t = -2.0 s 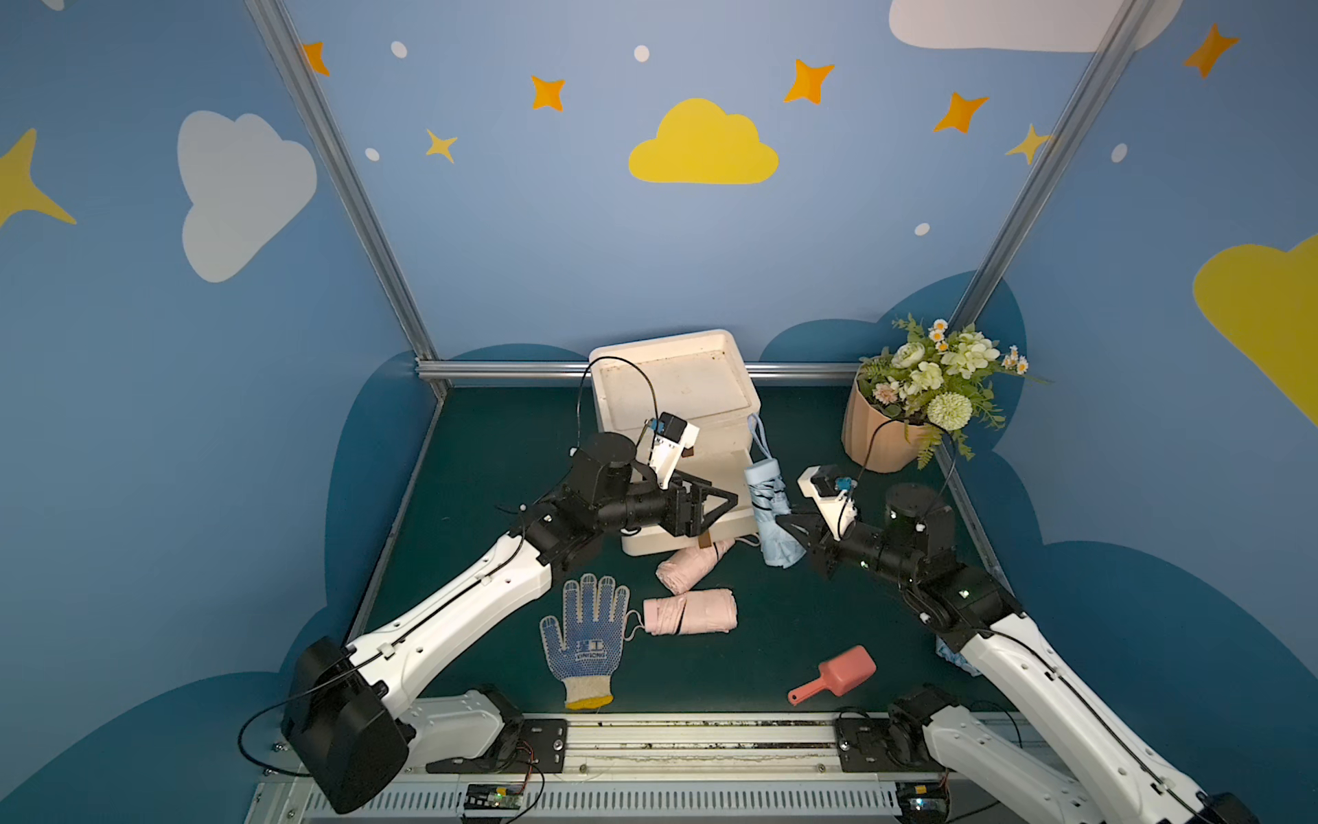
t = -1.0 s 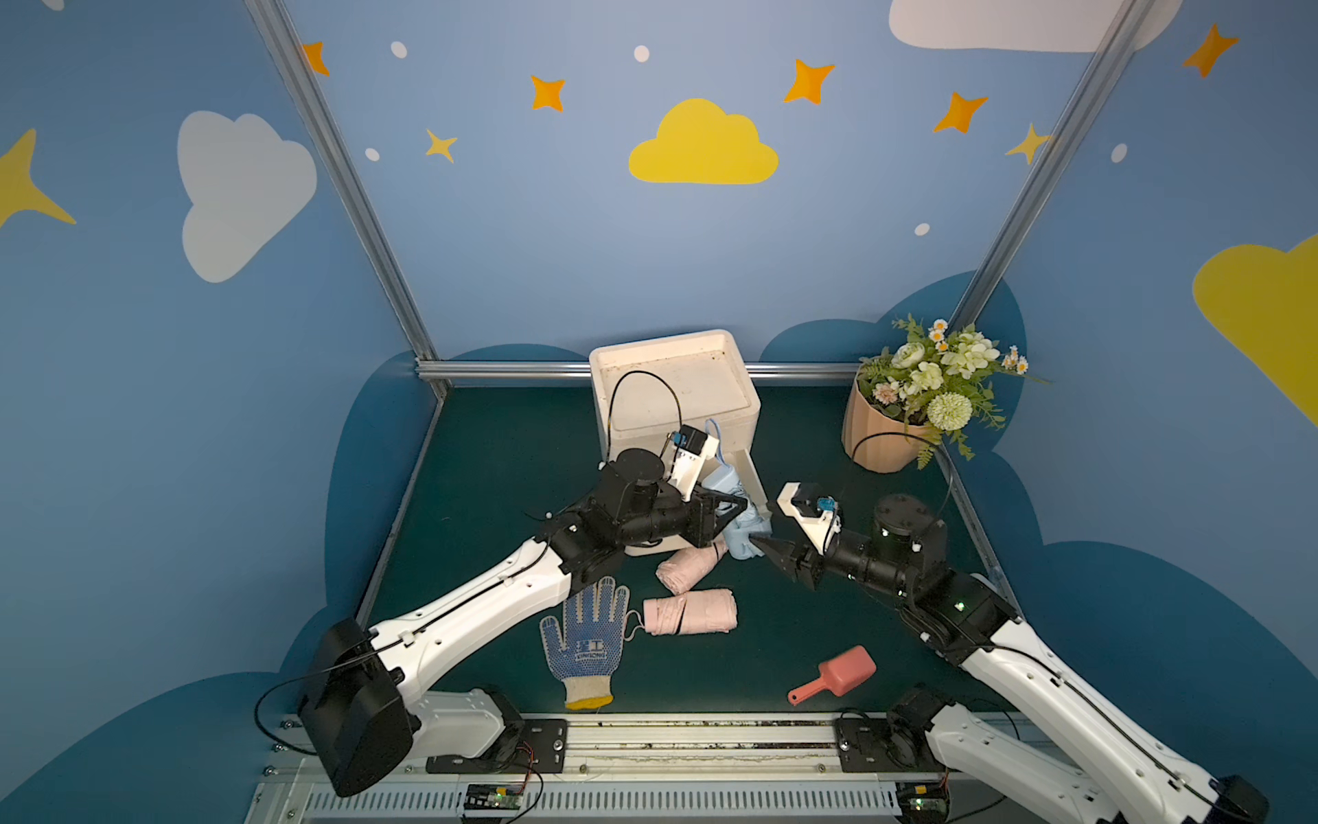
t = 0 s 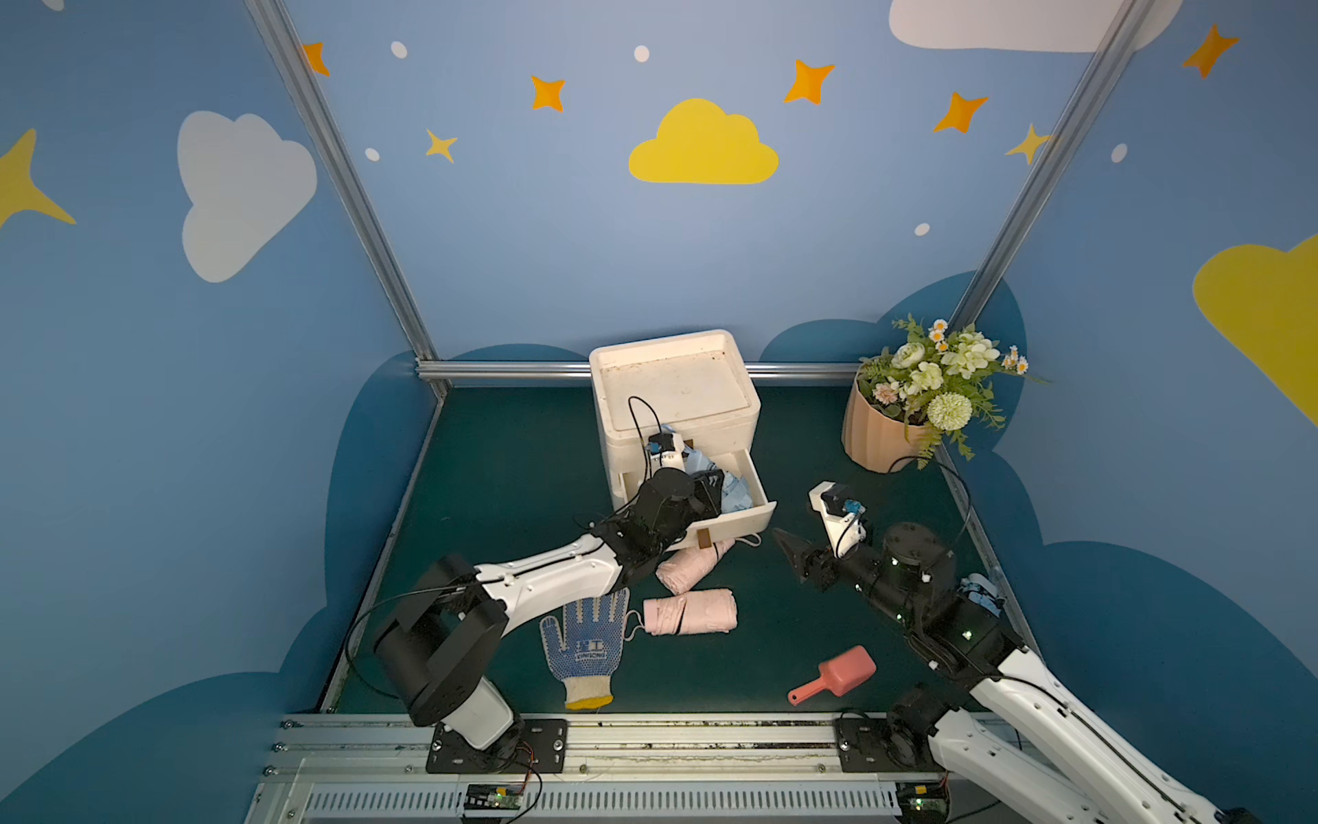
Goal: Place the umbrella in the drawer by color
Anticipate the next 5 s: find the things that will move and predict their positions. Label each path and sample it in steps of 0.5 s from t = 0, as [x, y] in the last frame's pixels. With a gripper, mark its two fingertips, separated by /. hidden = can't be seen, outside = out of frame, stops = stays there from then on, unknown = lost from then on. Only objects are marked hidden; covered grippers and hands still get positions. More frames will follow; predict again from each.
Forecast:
sky blue folded umbrella: [966, 626] [966, 626] [966, 626] [966, 626] [966, 626] [956, 615] [907, 564] [850, 504] [775, 479] [708, 494] [693, 486]
left gripper: [711, 472]/[725, 478] [707, 476]/[724, 480] [704, 480]/[723, 481] [684, 515]/[704, 515] [662, 545]/[682, 543] [649, 545]/[670, 541] [653, 540]/[674, 536] [662, 535]/[683, 532] [681, 526]/[700, 526] [696, 508]/[713, 511] [681, 485]/[699, 487]
right gripper: [772, 536]/[785, 529] [785, 532]/[797, 525] [798, 529]/[808, 521] [846, 545]/[858, 530] [936, 615]/[944, 590] [932, 611]/[945, 589] [887, 580]/[901, 563] [837, 548]/[852, 536] [778, 534]/[792, 524] [735, 541]/[748, 532] [735, 544]/[749, 534]

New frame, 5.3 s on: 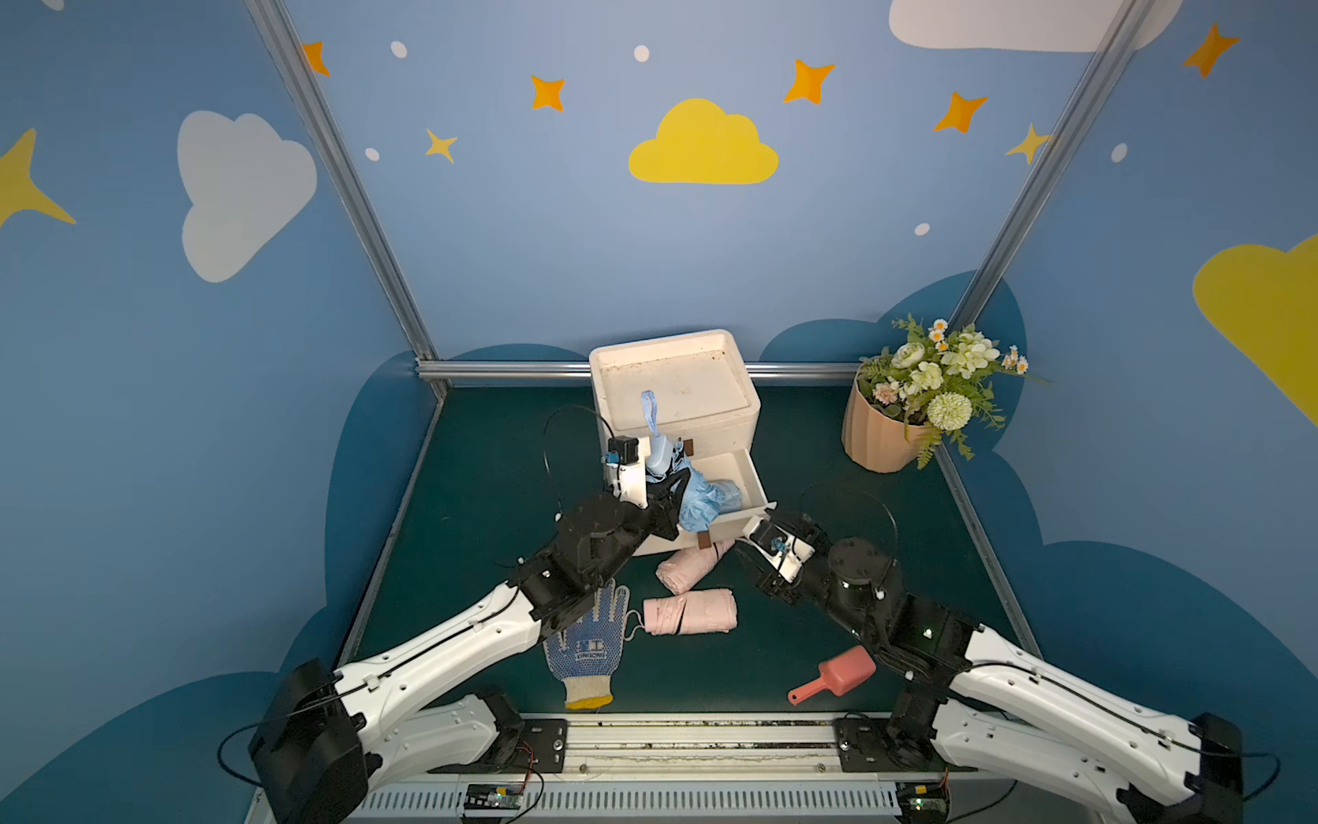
sky blue folded umbrella: [684, 482] [706, 477] [706, 469] [714, 473] [712, 482] [705, 486] [698, 488] [712, 488] [707, 488] stops
left gripper: [671, 472]/[690, 472] [697, 467]/[716, 468] [702, 471]/[721, 478] [704, 463]/[722, 467] [711, 478]/[729, 480] [695, 489]/[710, 495] [673, 499]/[684, 509] [691, 486]/[703, 493] [664, 457]/[676, 461] [610, 410]/[620, 416] [610, 394]/[623, 406]
right gripper: [735, 546]/[750, 536] [747, 558]/[762, 548] [745, 564]/[759, 553] [745, 563]/[760, 552] [749, 559]/[763, 550] [745, 552]/[759, 544] [739, 544]/[754, 536] [740, 543]/[754, 536] [738, 543]/[752, 537] [720, 549]/[731, 542] [696, 552]/[704, 544]

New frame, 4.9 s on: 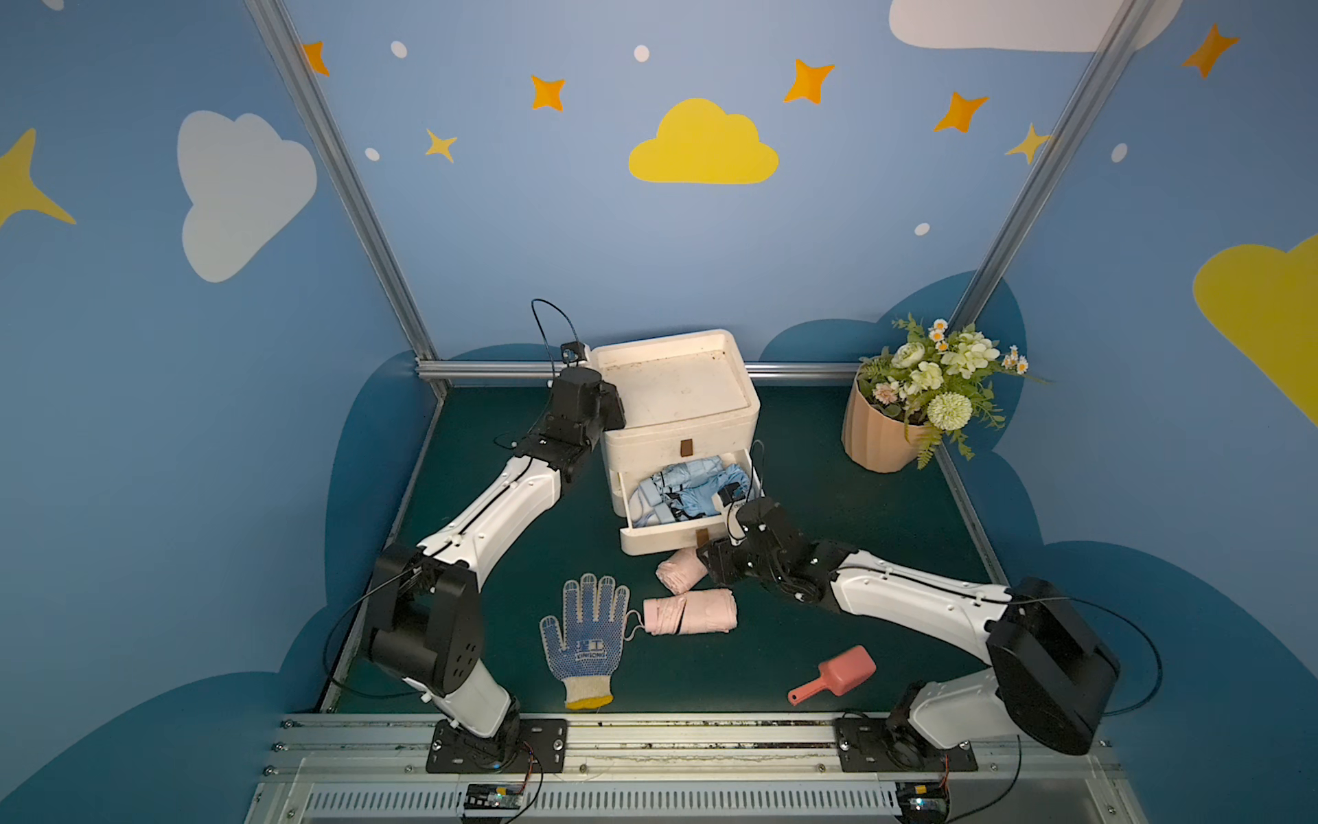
pale blue folded umbrella: [682, 499] [675, 501] [680, 494] [678, 486] [663, 472] [663, 472] hidden hidden hidden hidden hidden
sky blue folded umbrella: [702, 488] [696, 490] [701, 481] [698, 474] [684, 466] [684, 466] hidden hidden hidden hidden hidden
white middle drawer: [692, 503] [688, 505] [693, 496] [690, 488] [678, 464] [677, 464] [675, 458] stops
right gripper: [698, 552]/[706, 544] [688, 554]/[696, 546] [690, 536]/[700, 530] [684, 534]/[694, 525] [671, 476]/[683, 472] [677, 484]/[687, 480] [674, 476]/[685, 472] [667, 478]/[680, 472] [679, 480]/[689, 475] [684, 519]/[692, 513] [682, 506]/[689, 500]

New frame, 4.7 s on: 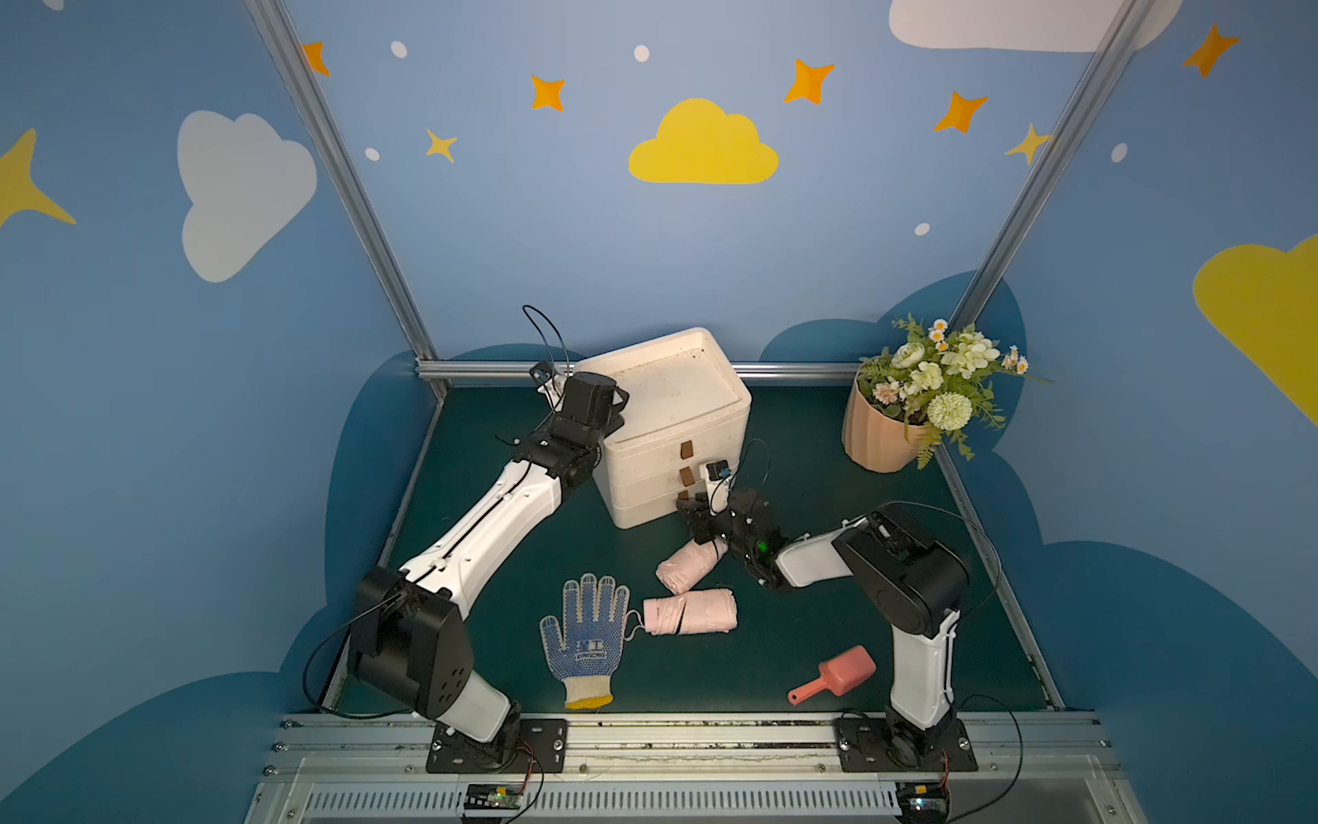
pink folded umbrella: [690, 612] [690, 612] [690, 612] [690, 612] [690, 612] [689, 612] [687, 610] [689, 604] [697, 589] [705, 574] [710, 568]
white bottom drawer: [673, 484] [673, 484] [675, 490] [681, 497] [687, 504] stops
left gripper: [614, 393]/[628, 400] [614, 393]/[628, 400] [616, 393]/[630, 400] [614, 393]/[628, 400] [611, 392]/[626, 400] [610, 405]/[624, 413] [612, 473]/[623, 481] [620, 520]/[628, 528] [635, 538]/[645, 546] [651, 555]/[661, 564] [675, 562]/[688, 572]
right gripper: [682, 509]/[690, 503] [682, 505]/[688, 499] [688, 511]/[694, 505] [694, 522]/[701, 516] [701, 533]/[709, 527] [706, 551]/[714, 543] [702, 595]/[710, 577] [704, 615]/[712, 591] [714, 596]/[722, 577] [723, 578]/[731, 562] [732, 574]/[741, 560]

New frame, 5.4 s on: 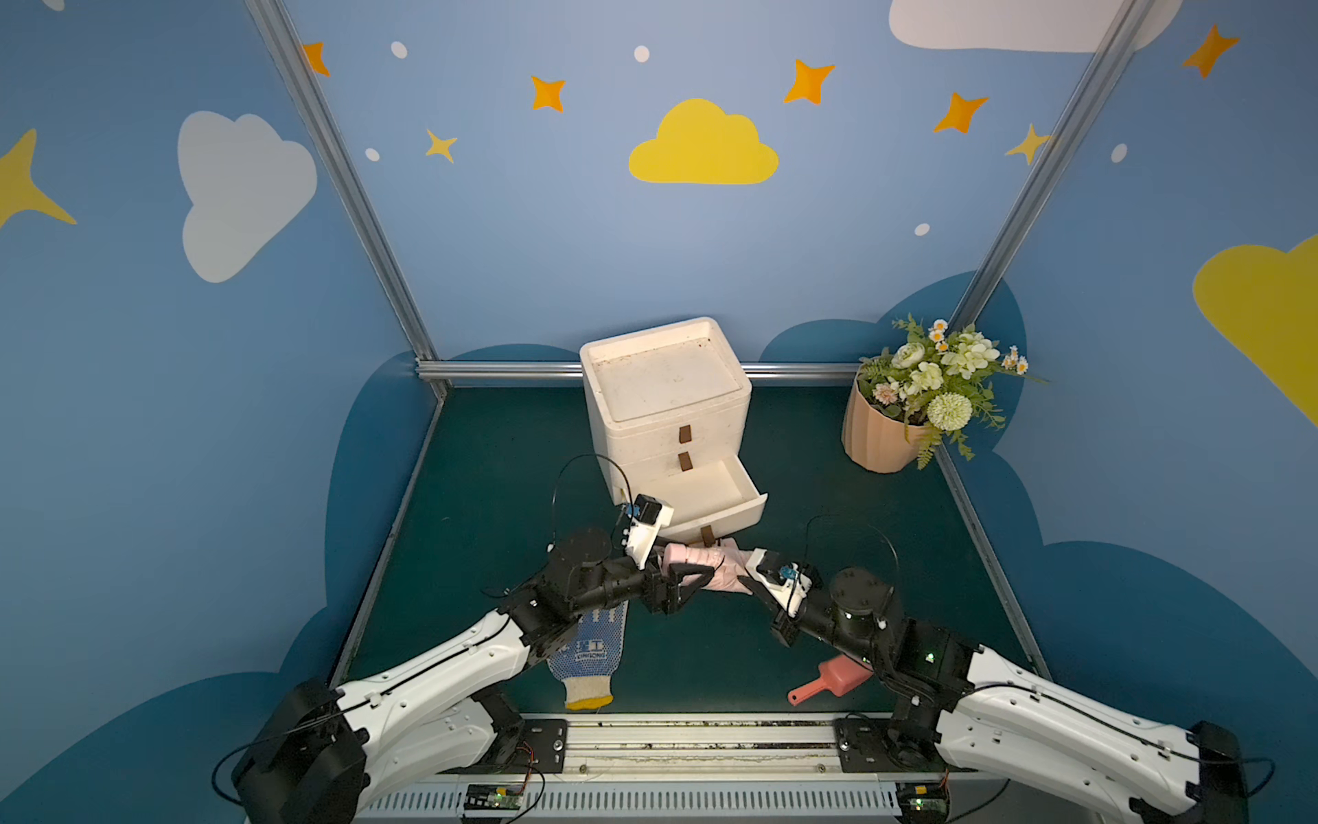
pink folded umbrella: [713, 566] [717, 560] [697, 504] [695, 481] [706, 496] [701, 502] [697, 504] stops
pink folded umbrella: [698, 560] [698, 560] [698, 560] [698, 560] [698, 560] [698, 560] [698, 560] [697, 560] [712, 559] [752, 556] [754, 564]
left gripper: [700, 562]/[715, 573] [708, 554]/[721, 562] [693, 500]/[707, 504] [696, 475]/[709, 480] [716, 483]/[728, 494] [716, 473]/[729, 483] [684, 483]/[698, 489] [638, 512]/[651, 514] [610, 530]/[623, 529] [613, 531]/[627, 529] [636, 543]/[651, 544]
right gripper: [739, 579]/[750, 564] [741, 575]/[752, 560] [750, 580]/[763, 569] [756, 582]/[770, 574] [759, 578]/[774, 569] [764, 577]/[774, 563] [744, 576]/[751, 559] [708, 574]/[717, 556] [701, 572]/[712, 554] [739, 571]/[751, 554] [744, 581]/[755, 565]

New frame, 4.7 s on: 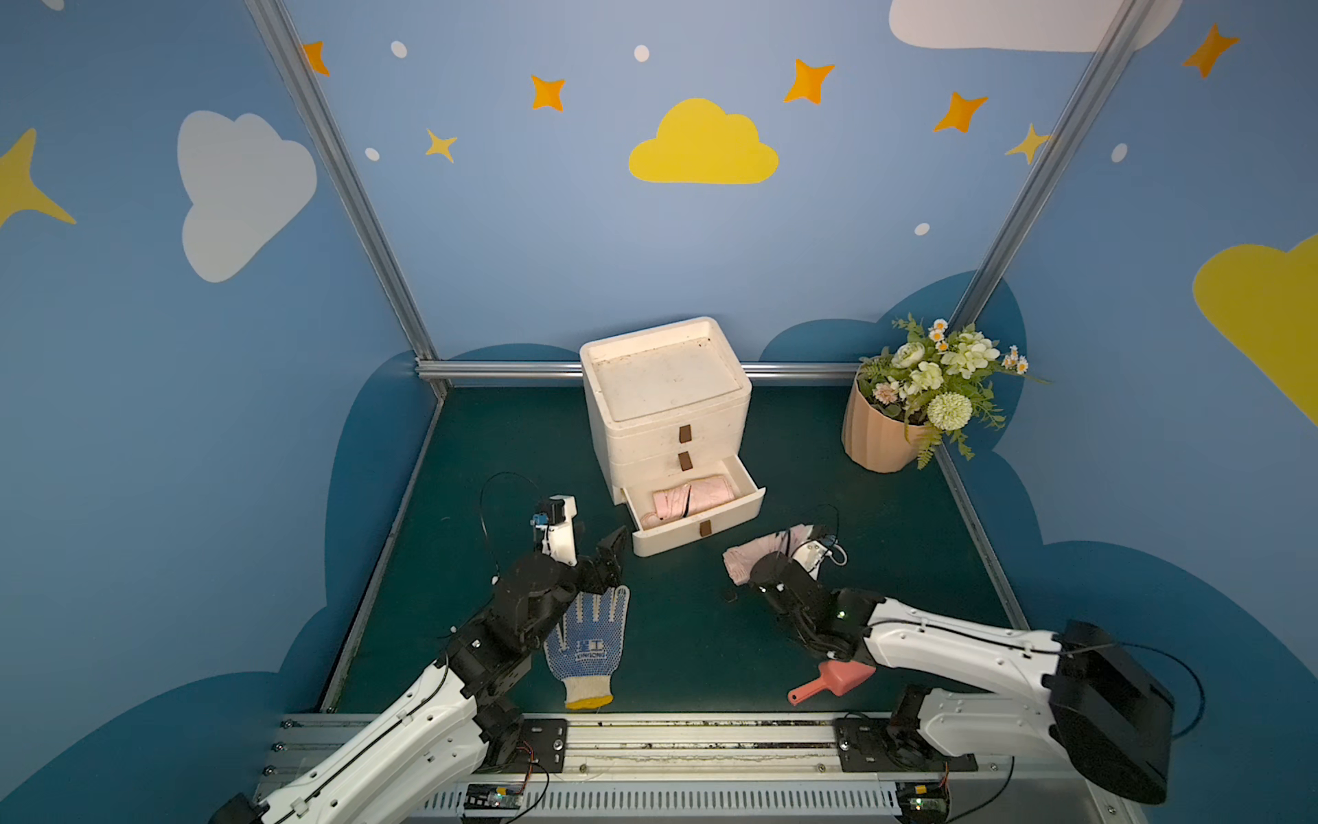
pink folded umbrella: [768, 554] [744, 571] [721, 587] [702, 576] [692, 521] [699, 489] [705, 478] [690, 487] stops
left gripper: [614, 531]/[628, 529] [652, 550]/[666, 554] [690, 570]/[704, 579] [706, 559]/[721, 569] [690, 503]/[706, 507] [692, 468]/[708, 469] [705, 465]/[721, 465] [690, 472]/[707, 472] [692, 476]/[708, 476] [708, 486]/[723, 490] [694, 484]/[706, 494]
right gripper: [754, 571]/[766, 554] [738, 588]/[748, 572] [722, 605]/[730, 589] [722, 608]/[730, 592] [745, 587]/[760, 575] [758, 575]/[772, 566] stops

